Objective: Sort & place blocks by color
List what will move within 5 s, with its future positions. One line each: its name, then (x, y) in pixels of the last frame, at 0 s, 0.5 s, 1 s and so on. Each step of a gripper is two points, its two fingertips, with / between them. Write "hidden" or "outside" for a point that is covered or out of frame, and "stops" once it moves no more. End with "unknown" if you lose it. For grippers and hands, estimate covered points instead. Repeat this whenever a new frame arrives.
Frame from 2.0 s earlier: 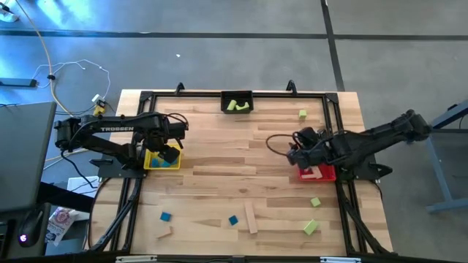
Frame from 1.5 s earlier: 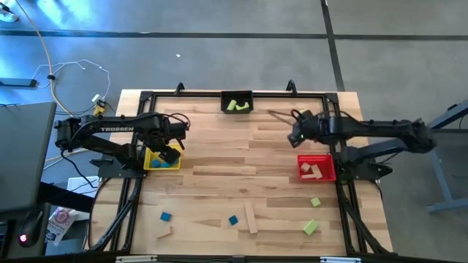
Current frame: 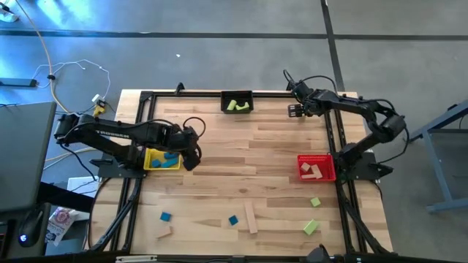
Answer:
green cube: (303, 114) (303, 114) hidden hidden hidden (246, 97) (242, 97) (241, 97) hidden hidden hidden
robot's left gripper: (192, 146)/(196, 152) (196, 150)/(199, 156) (196, 150)/(199, 156) (196, 150)/(199, 156) (196, 151)/(199, 158) (195, 159)/(197, 166) (188, 174)/(189, 181) (181, 187)/(182, 194) (172, 197)/(174, 205) (163, 204)/(164, 212) (165, 212)/(163, 221)
robot's right gripper: (300, 112)/(310, 111) (298, 116)/(306, 114) (290, 116)/(293, 115) (260, 109)/(263, 108) (252, 96)/(255, 95) (244, 99)/(247, 98) (238, 99)/(242, 97) (237, 100)/(243, 96) (233, 99)/(239, 95) stops

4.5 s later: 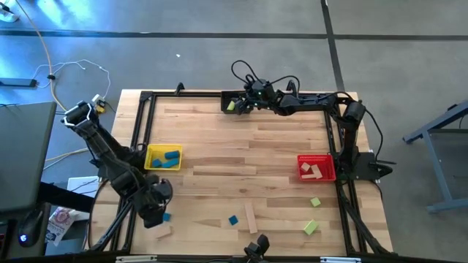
robot's left gripper: (163, 204)/(164, 212) (165, 212)/(163, 221) (166, 211)/(164, 219) (168, 210)/(168, 216) (173, 206)/(173, 210) (175, 187)/(175, 191) (176, 170)/(177, 174) (171, 155)/(173, 159) (169, 154)/(171, 158) (168, 155)/(170, 158) (167, 151)/(171, 156)
robot's right gripper: (232, 100)/(238, 95) (232, 100)/(237, 96) (231, 100)/(237, 96) (233, 105)/(238, 100) (248, 123)/(252, 116) (254, 150)/(257, 142) (256, 169)/(259, 160) (268, 176)/(272, 167) (289, 189)/(295, 181) (303, 204)/(310, 197) (314, 212)/(323, 206)

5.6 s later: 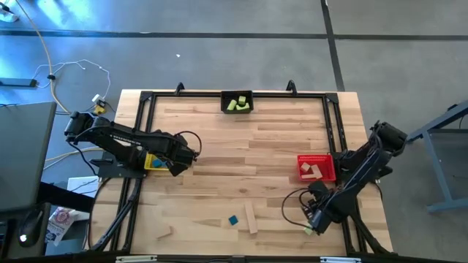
green cube: hidden hidden hidden hidden hidden (251, 159) (245, 142) (243, 127) (241, 114) (241, 101) (243, 91)
robot's left gripper: (167, 150)/(172, 157) (167, 150)/(172, 157) (166, 152)/(171, 160) (169, 156)/(174, 163) (181, 161)/(185, 169) (211, 155)/(214, 163) (224, 138)/(229, 145) (231, 122)/(235, 128) (232, 118)/(236, 124) (223, 123)/(228, 131) (216, 140)/(219, 148)
robot's right gripper: (315, 203)/(325, 198) (313, 205)/(321, 200) (313, 204)/(316, 202) (288, 196)/(292, 193) (269, 179)/(271, 174) (250, 164)/(251, 159) (245, 142)/(246, 137) (242, 129)/(243, 124) (242, 119)/(243, 114) (242, 102)/(244, 97) (240, 92)/(243, 88)

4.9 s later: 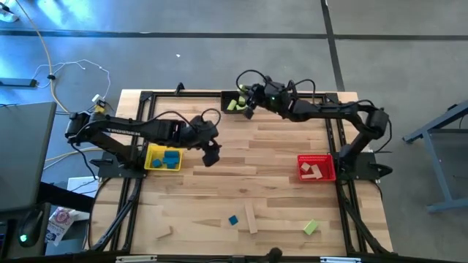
robot's left gripper: (218, 136)/(221, 144) (202, 151)/(205, 160) (189, 170)/(191, 179) (173, 189)/(176, 198) (170, 206)/(172, 215) (164, 219)/(166, 228) (161, 227)/(162, 236) (159, 229)/(161, 238) (162, 229)/(163, 234) (179, 217)/(180, 222) (194, 202)/(193, 206)
robot's right gripper: (240, 93)/(243, 89) (240, 98)/(243, 94) (242, 97)/(246, 94) (241, 96)/(245, 94) (240, 100)/(244, 97) (238, 98)/(244, 94) (237, 97)/(244, 93) (237, 97)/(244, 93) (233, 107)/(237, 102) (234, 142)/(233, 135) (234, 174)/(231, 164)

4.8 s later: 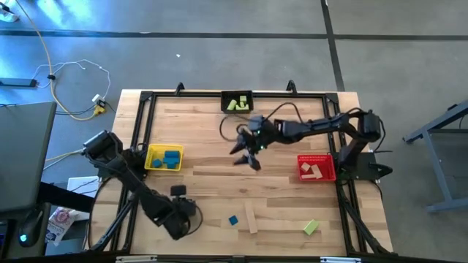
short plain wooden block: hidden hidden (227, 182) (236, 179) (240, 176) (244, 175) hidden hidden hidden hidden hidden
robot's left gripper: (189, 208)/(189, 213) (203, 191)/(203, 195) (221, 184)/(221, 189) (234, 180)/(234, 185) (239, 175)/(239, 181) (239, 169)/(239, 177) stops
robot's right gripper: (233, 164)/(230, 154) (234, 181)/(231, 170) (236, 188)/(233, 176) (238, 188)/(237, 176) (239, 181)/(239, 176) (248, 175)/(249, 170) (273, 166)/(275, 161) (302, 163)/(305, 158) (321, 172)/(323, 168) (328, 175)/(333, 169) (321, 176)/(325, 171)

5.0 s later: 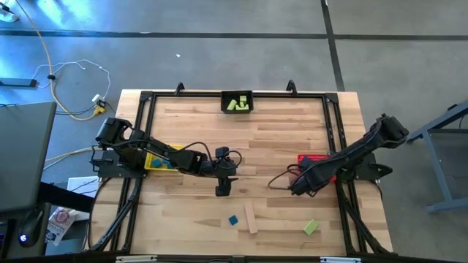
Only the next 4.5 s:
green rectangular block: (311, 227) hidden hidden hidden hidden hidden hidden (277, 197) (257, 162) (241, 132)
robot's left gripper: (238, 168)/(238, 177) (238, 168)/(238, 177) (237, 168)/(238, 177) (237, 168)/(238, 177) (237, 168)/(237, 177) (236, 168)/(237, 177) (236, 168)/(236, 177) (232, 159)/(232, 168) (222, 151)/(223, 160) (218, 155)/(219, 165)
robot's right gripper: (321, 176)/(325, 171) (307, 201)/(309, 194) (307, 216)/(304, 204) (312, 227)/(309, 215) (316, 230)/(312, 218) (314, 233)/(309, 222) (305, 227)/(304, 222) (279, 199)/(280, 194) (261, 166)/(262, 162) (240, 129)/(242, 125)

